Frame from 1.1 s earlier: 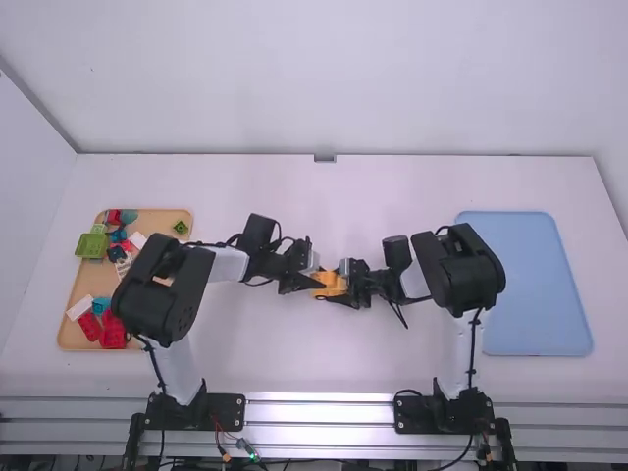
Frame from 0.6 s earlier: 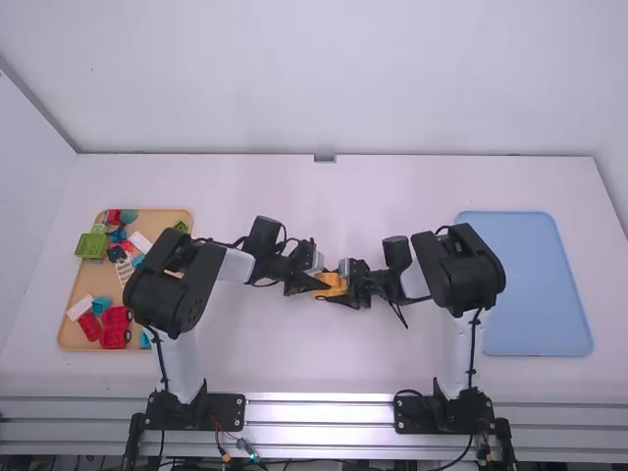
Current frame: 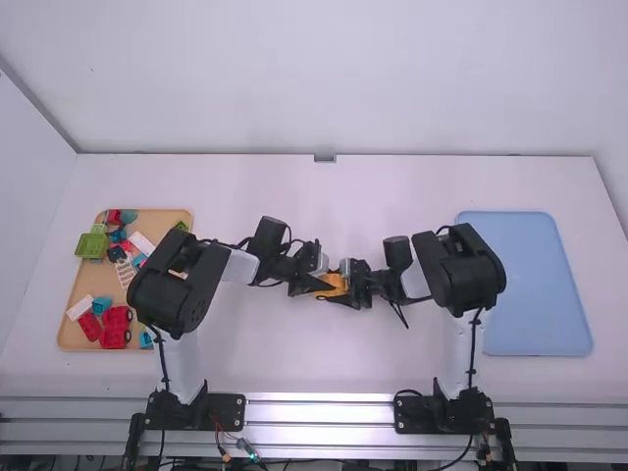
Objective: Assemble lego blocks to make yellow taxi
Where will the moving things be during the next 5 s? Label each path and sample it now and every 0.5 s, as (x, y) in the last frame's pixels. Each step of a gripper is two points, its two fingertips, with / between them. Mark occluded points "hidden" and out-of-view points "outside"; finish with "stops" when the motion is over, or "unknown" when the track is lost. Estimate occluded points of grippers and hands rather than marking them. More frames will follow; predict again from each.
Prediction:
yellow lego taxi: (333, 286) (333, 286) (332, 287) (332, 287) (333, 287) (332, 287) (339, 274) (349, 259) (358, 244) (496, 237) (512, 272)
robot's left gripper: (335, 277)/(334, 287) (335, 278)/(335, 288) (333, 280)/(333, 290) (334, 279)/(334, 289) (334, 278)/(334, 289) (332, 277)/(332, 289) (326, 272)/(327, 288) (289, 235)/(299, 270) (210, 201)/(237, 219) (181, 209)/(213, 203) (179, 217)/(210, 205)
robot's right gripper: (328, 297)/(328, 276) (328, 297)/(328, 276) (327, 298)/(328, 276) (327, 297)/(328, 276) (327, 297)/(328, 276) (327, 297)/(328, 276) (327, 297)/(328, 276) (327, 297)/(328, 276) (355, 252)/(365, 235) (486, 243)/(511, 247) (499, 272)/(525, 282)

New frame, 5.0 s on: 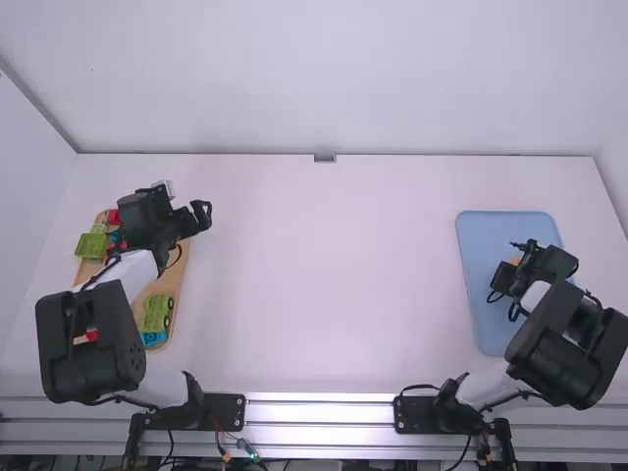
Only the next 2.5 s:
yellow lego taxi: (512, 272) (508, 291) hidden hidden (508, 291) (508, 291)
robot's left gripper: (179, 217)/(210, 205) (192, 212)/(227, 208) (174, 177)/(214, 179) (197, 208)/(228, 212) (196, 250)/(211, 251) (208, 278)/(210, 278)
robot's right gripper: (499, 272)/(525, 282) (486, 255)/(529, 266) (477, 222)/(528, 225) (444, 244)/(476, 245) (438, 276)/(453, 276) (450, 270)/(453, 270)

